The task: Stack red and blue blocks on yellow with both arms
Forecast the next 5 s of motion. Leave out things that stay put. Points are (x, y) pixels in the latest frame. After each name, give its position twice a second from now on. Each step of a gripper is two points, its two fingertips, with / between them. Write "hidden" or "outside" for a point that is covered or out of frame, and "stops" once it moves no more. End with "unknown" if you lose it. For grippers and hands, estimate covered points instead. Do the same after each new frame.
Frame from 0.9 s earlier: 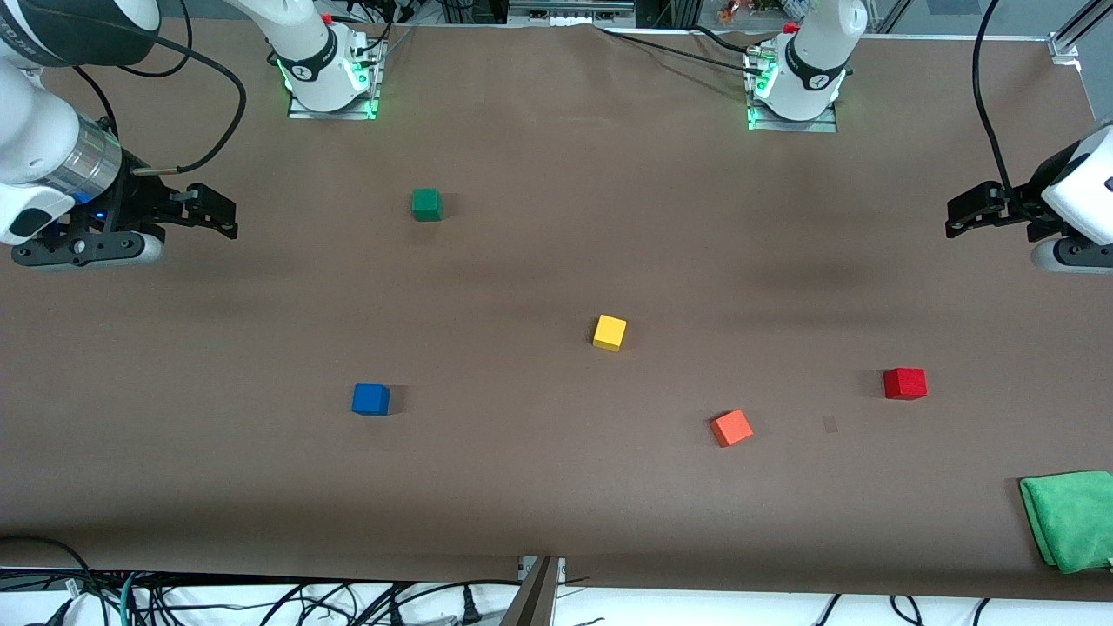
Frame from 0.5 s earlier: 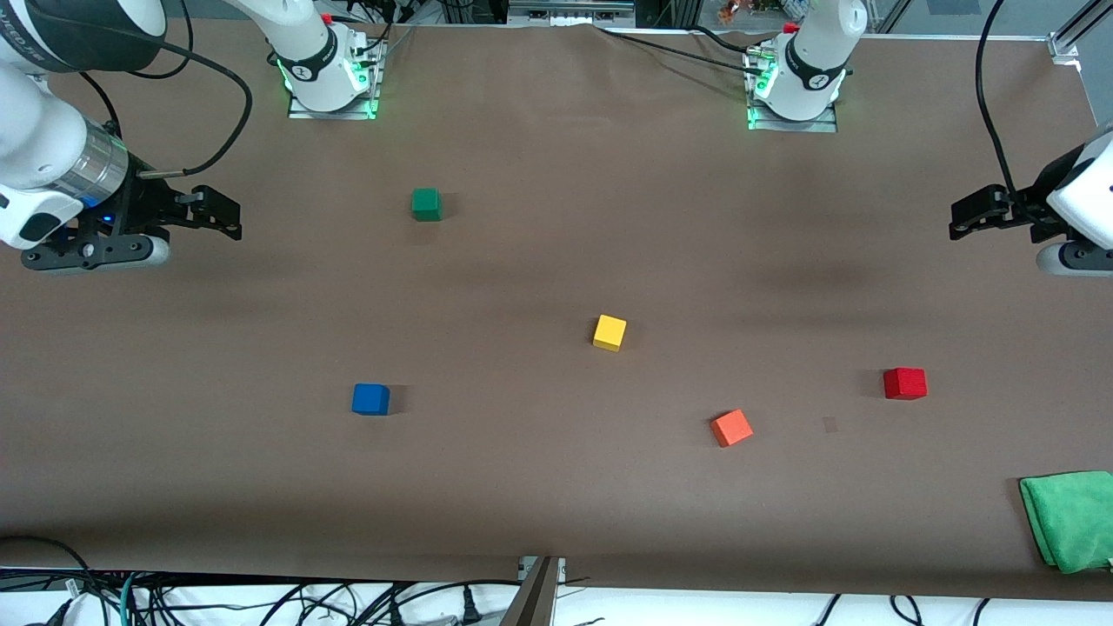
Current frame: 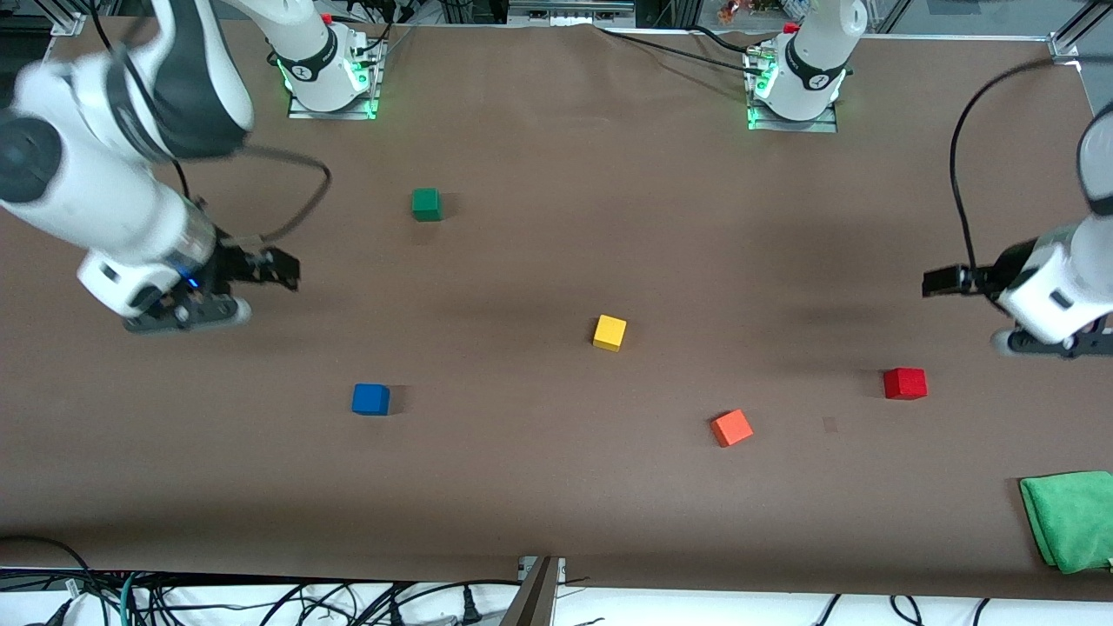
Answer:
blue block: (370, 400) (370, 400) (370, 400) (370, 400) (370, 400) (370, 400) (376, 393) (394, 381) (407, 374) stops
red block: (904, 383) (904, 383) (904, 383) (903, 383) (899, 382) (803, 372) hidden (617, 320) stops
robot's left gripper: (926, 291)/(991, 292) (900, 357)/(952, 358) (888, 372)/(936, 379) (886, 376)/(932, 383) (889, 375)/(916, 379) (794, 369)/(822, 378) (658, 324)/(687, 334) (610, 309)/(636, 322) (597, 308)/(623, 321) stops
robot's right gripper: (232, 296)/(292, 288) (319, 375)/(366, 373) (337, 389)/(379, 388) (345, 392)/(385, 393) (349, 402)/(385, 403) (354, 405)/(381, 405) (359, 401)/(386, 400) (369, 384)/(399, 385) (393, 375)/(423, 378) stops

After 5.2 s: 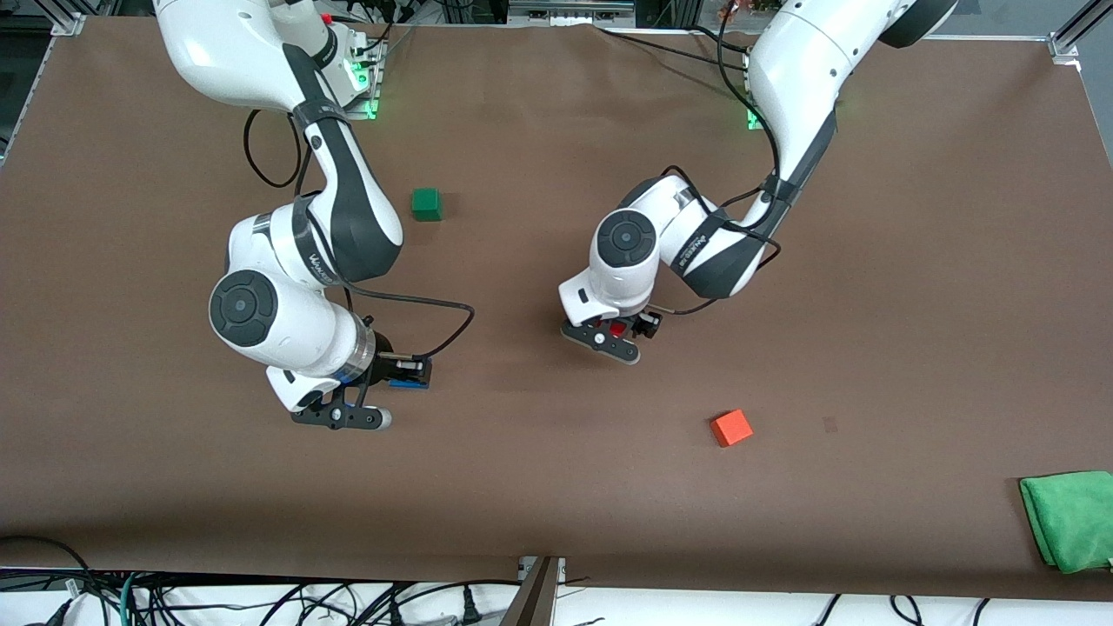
blue block: (409, 374) (436, 362) (538, 311) (607, 286) (611, 308) (615, 314) stops
robot's left gripper: (597, 317)/(633, 331) (638, 351)/(691, 362) (753, 356)/(816, 361) (887, 295)/(961, 296) (951, 241)/(1025, 240) stops
robot's right gripper: (391, 376)/(421, 379) (416, 365)/(446, 370) (533, 299)/(561, 311) (597, 285)/(623, 298) (595, 303)/(621, 315) (598, 310)/(624, 321) (598, 311)/(625, 322) (587, 305)/(631, 325) (530, 310)/(579, 333) (347, 303)/(402, 326) (194, 223)/(252, 231)

